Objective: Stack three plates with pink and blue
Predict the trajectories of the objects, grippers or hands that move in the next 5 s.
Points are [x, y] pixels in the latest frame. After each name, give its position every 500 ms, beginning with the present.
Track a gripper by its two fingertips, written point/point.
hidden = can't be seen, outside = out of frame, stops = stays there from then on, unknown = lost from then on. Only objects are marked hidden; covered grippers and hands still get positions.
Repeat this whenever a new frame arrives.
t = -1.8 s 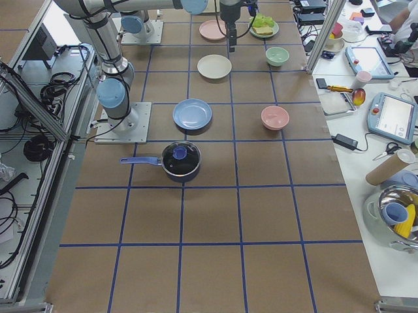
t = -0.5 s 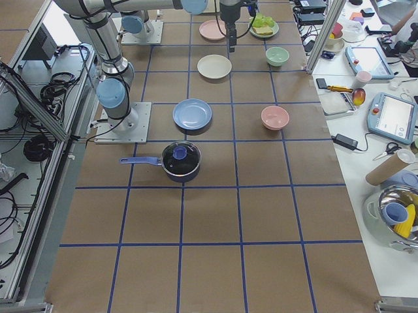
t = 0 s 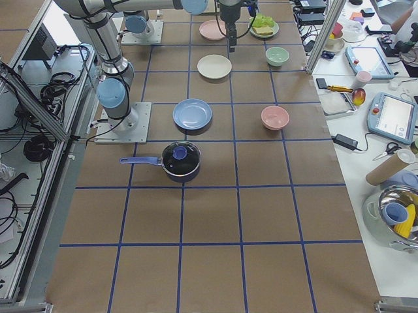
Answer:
pink plate: [213, 30] [213, 30] [213, 30] [213, 30] [213, 30] [213, 30] [213, 30] [213, 30] [217, 27] [221, 24] [225, 24]
robot's left gripper: outside/[220, 7] [214, 10]/[214, 19] [211, 20]/[211, 28] [210, 27]/[211, 35] [210, 31]/[211, 40] [213, 35]/[212, 41] [213, 36]/[213, 41] [214, 37]/[213, 41] [216, 35]/[216, 35] [221, 31]/[221, 31] [224, 32]/[224, 32]
robot's right gripper: [229, 38]/[232, 51] [229, 38]/[232, 51] [229, 38]/[232, 51] [229, 38]/[232, 51] [229, 38]/[232, 51] [229, 38]/[232, 51] [229, 40]/[231, 53] [222, 53]/[224, 66] [218, 75]/[222, 90] [209, 95]/[213, 110] [196, 110]/[198, 125]

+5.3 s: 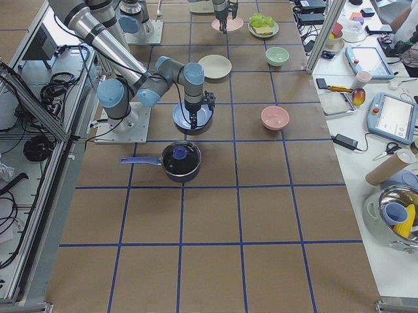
pink plate: [227, 24] [230, 23] [233, 22] [233, 27] [233, 32] [229, 37] [223, 42] [219, 49] [216, 56] [216, 58] [215, 60]
blue plate: [192, 114] [192, 115] [192, 115] [193, 115] [194, 115] [199, 112] [206, 106] [208, 106] stops
robot's left gripper: [226, 32]/[226, 32] [229, 30]/[229, 30] [231, 31]/[231, 31] [233, 36]/[232, 37] [234, 42]/[233, 43] [233, 46]/[233, 47] [227, 52]/[227, 52] [222, 61]/[222, 62] [221, 67]/[222, 68] [220, 70]/[220, 71] [219, 71]/[219, 72]
robot's right gripper: [192, 115]/[193, 128] [193, 123]/[194, 132] [192, 130]/[192, 136] [192, 132]/[192, 134] [194, 131]/[194, 133] [198, 127]/[198, 128] [208, 120]/[208, 121] [211, 120]/[211, 121] stops

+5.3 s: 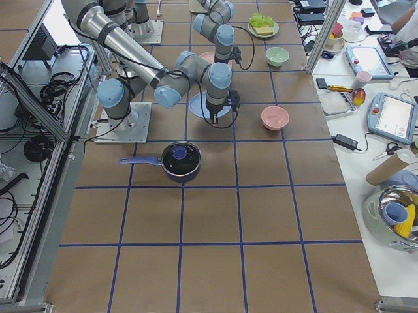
blue plate: [210, 105] [210, 105] [210, 104] [210, 103] [210, 100] [211, 92] [212, 85] [213, 77] [215, 70] [216, 64] [216, 63]
robot's left gripper: [220, 73]/[220, 73] [222, 75]/[223, 76] [222, 76]/[222, 76] [223, 70]/[225, 77] [230, 58]/[233, 69] [229, 51]/[231, 62] [223, 39]/[224, 50] [233, 23]/[234, 33] [240, 6]/[241, 17] outside/[245, 5] outside
robot's right gripper: [212, 119]/[212, 120] [212, 119]/[212, 120] [212, 119]/[212, 119] [212, 118]/[213, 119] [213, 114]/[213, 115] [215, 101]/[215, 102] [214, 97]/[214, 97] [215, 89]/[216, 90] [216, 75]/[216, 76] stops

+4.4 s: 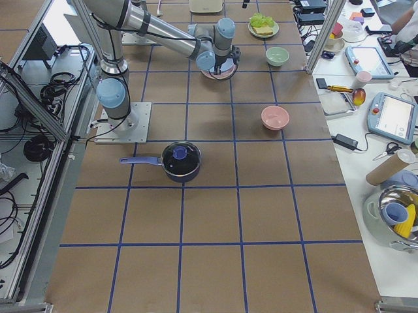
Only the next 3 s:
robot's left gripper: outside/[244, 7] outside outside outside outside outside outside
robot's right gripper: [215, 73]/[215, 73] [214, 72]/[214, 73] [219, 67]/[219, 75] [229, 45]/[231, 58] [229, 34]/[231, 47] [221, 36]/[222, 50] [221, 36]/[221, 50]

